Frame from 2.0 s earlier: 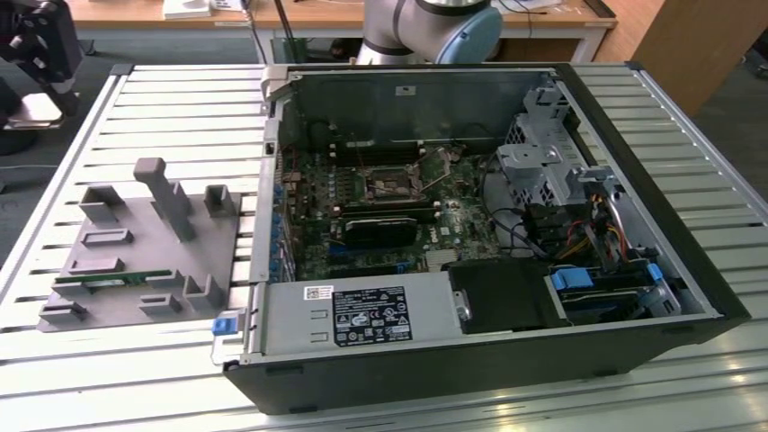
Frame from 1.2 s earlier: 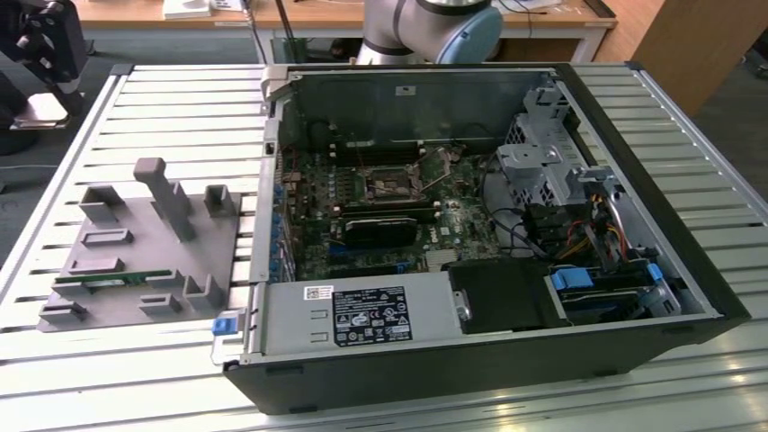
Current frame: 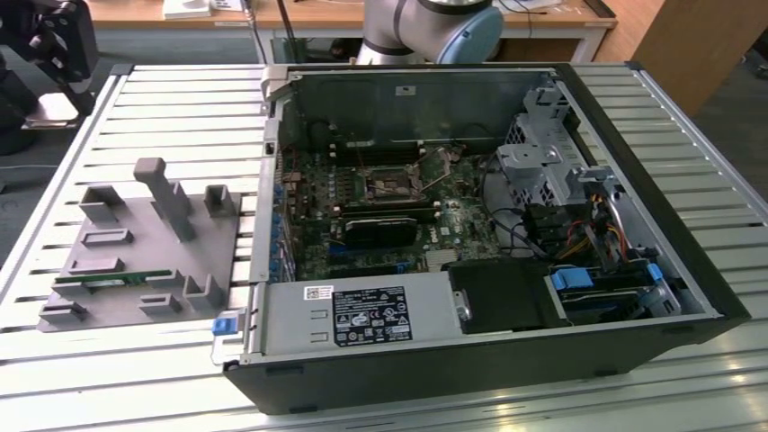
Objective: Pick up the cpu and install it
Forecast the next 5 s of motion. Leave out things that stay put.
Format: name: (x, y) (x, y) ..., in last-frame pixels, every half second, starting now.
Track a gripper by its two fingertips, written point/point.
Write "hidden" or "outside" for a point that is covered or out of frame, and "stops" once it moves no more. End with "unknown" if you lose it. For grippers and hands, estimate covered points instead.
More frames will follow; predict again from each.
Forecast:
square CPU chip: (53, 112) (58, 111) (64, 111) (69, 111) (74, 110) (87, 110) (101, 110) (115, 110) (128, 110) (138, 110) (148, 110)
gripper: (88, 124)/(37, 124) (91, 124)/(41, 124) (94, 124)/(44, 124) (97, 123)/(47, 124) (106, 123)/(56, 124) (121, 123)/(72, 123) (133, 122)/(84, 123) (147, 122)/(98, 123) (159, 122)/(111, 123) (169, 122)/(122, 122) (179, 122)/(132, 122)

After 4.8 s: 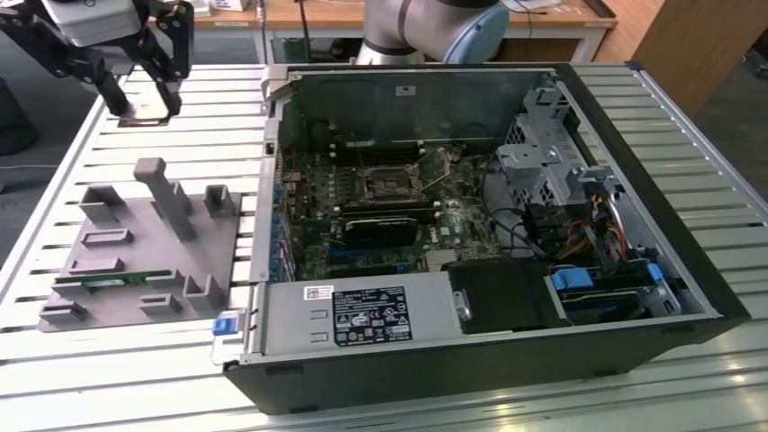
square CPU chip: (144, 110) (154, 110) (163, 110) (173, 109) (182, 109) (191, 109) (200, 108) (208, 108) (214, 108) (222, 107) (230, 107)
gripper: (175, 122)/(128, 122) (185, 121)/(138, 122) (194, 121)/(147, 122) (202, 121)/(156, 121) (211, 121)/(165, 121) (220, 120)/(173, 121) (228, 120)/(182, 120) (235, 120)/(190, 120) (243, 119)/(197, 120) (250, 119)/(205, 119) (257, 119)/(212, 119)

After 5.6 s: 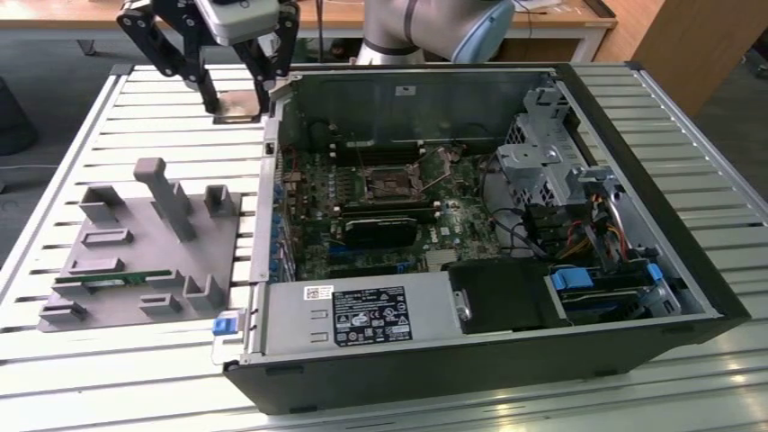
square CPU chip: (238, 107) (244, 106) (254, 106) (268, 106) (279, 105) (290, 104) (302, 103) (313, 102) (322, 102) (332, 101) (342, 101)
gripper: (264, 119)/(219, 119) (270, 118)/(225, 119) (279, 118)/(234, 118) (290, 117)/(246, 118) (302, 116)/(259, 117) (314, 115)/(270, 115) (324, 114)/(281, 114) (334, 113)/(292, 114) (344, 113)/(302, 113) (353, 113)/(311, 113) (362, 112)/(321, 112)

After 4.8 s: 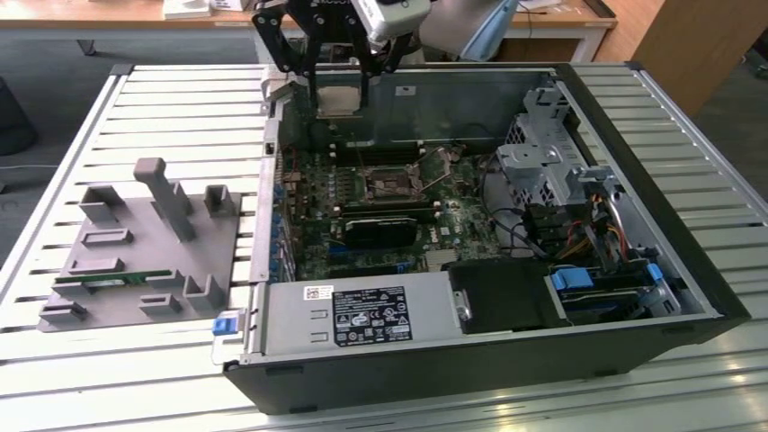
square CPU chip: (338, 101) (347, 101) (357, 99) (367, 96) (377, 92) (386, 89) (397, 84) (409, 81) (418, 80) (425, 79) (427, 79)
gripper: (359, 112)/(317, 113) (368, 112)/(326, 112) (376, 111)/(335, 111) (384, 109)/(343, 109) (390, 105)/(350, 105) (399, 99)/(361, 99) (412, 94)/(374, 94) (425, 91)/(388, 91) (437, 88)/(401, 88) stops

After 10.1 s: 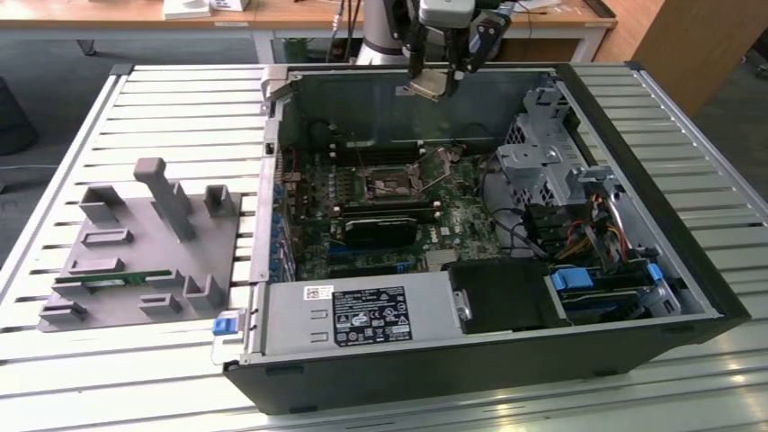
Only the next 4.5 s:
gripper: (448, 100)/(417, 86) (448, 101)/(418, 86) (447, 103)/(420, 86) (447, 105)/(421, 87) (443, 105)/(419, 87) (439, 106)/(415, 87) (436, 107)/(414, 87) stops

